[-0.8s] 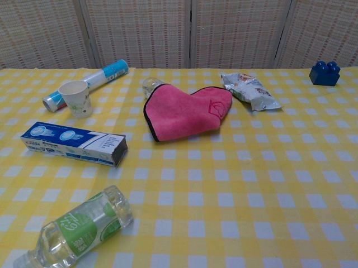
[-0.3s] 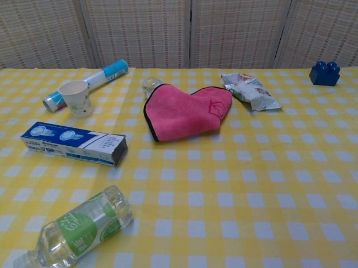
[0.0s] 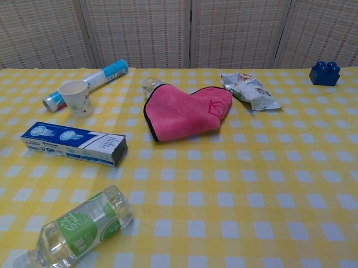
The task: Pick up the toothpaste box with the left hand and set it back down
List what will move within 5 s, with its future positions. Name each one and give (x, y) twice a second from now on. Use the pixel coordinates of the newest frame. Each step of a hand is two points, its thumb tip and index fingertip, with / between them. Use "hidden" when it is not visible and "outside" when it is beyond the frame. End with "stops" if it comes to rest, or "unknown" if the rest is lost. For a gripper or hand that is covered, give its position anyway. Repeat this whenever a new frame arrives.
blue and white toothpaste box: (74, 144) (74, 144) (74, 144) (74, 144) (72, 142) (59, 131) (30, 113) (6, 100) (0, 93) (20, 117) (41, 143)
toothpaste tube with white cap: hidden hidden hidden hidden hidden hidden hidden (63, 137) (58, 143) (61, 142) (62, 141)
left robot hand: outside (0, 117)/(21, 76) (23, 135)/(50, 99) (37, 148)/(66, 117) (37, 148)/(59, 123) (21, 132)/(39, 110) (0, 115)/(20, 93) outside outside (0, 124)/(2, 99) (1, 141)/(27, 107)

